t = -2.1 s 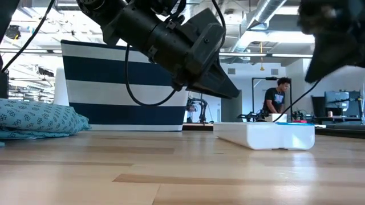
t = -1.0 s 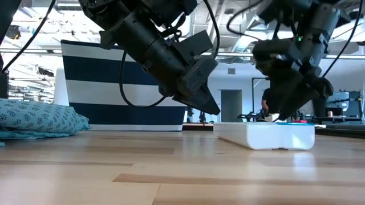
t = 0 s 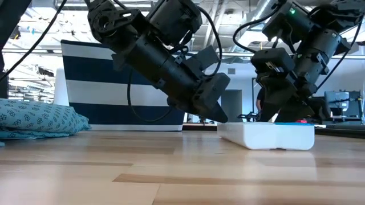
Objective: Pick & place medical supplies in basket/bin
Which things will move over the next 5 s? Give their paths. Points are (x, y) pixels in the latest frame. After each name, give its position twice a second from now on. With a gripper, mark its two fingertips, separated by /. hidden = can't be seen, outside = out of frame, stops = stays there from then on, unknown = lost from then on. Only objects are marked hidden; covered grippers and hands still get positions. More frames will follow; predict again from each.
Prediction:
white box with blue label: (266, 135) (269, 136) (269, 137) (262, 138) (256, 119) (273, 118) (271, 112) (242, 91) (202, 65) (161, 38) hidden
robot's left gripper: (221, 133)/(221, 133) (217, 140)/(217, 140) (218, 140)/(218, 141) (221, 140)/(221, 140) (212, 139)/(212, 139) (222, 142)/(222, 142) (196, 113)/(196, 113) (146, 9)/(146, 9) outside outside outside
robot's right gripper: (262, 123)/(271, 132) (269, 122)/(280, 132) (277, 130)/(292, 143) (262, 127)/(283, 147) (231, 117)/(250, 144) (230, 119)/(246, 142) (236, 120)/(244, 134) (198, 40)/(199, 55) (164, 5)/(167, 15) (155, 29)/(160, 34) (147, 61)/(156, 63)

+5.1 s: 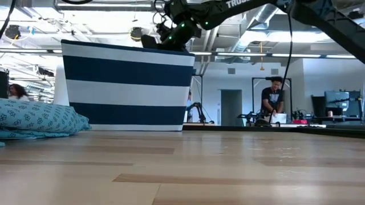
robot's left gripper: outside outside (99, 30)/(99, 30) (63, 87)/(62, 90) outside outside outside outside outside (85, 12)/(82, 9) (86, 31)/(83, 28)
robot's right gripper: (149, 63)/(158, 65) (144, 13)/(155, 17) outside outside outside outside outside outside outside outside outside

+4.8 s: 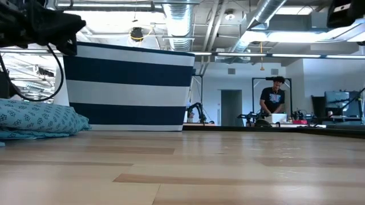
robot's left gripper: (84, 22)/(80, 19) (86, 34)/(83, 31) (86, 27)/(83, 24) (86, 41)/(82, 38) stops
robot's right gripper: outside outside (320, 16)/(308, 24) (317, 25)/(305, 32) (317, 28)/(305, 35) stops

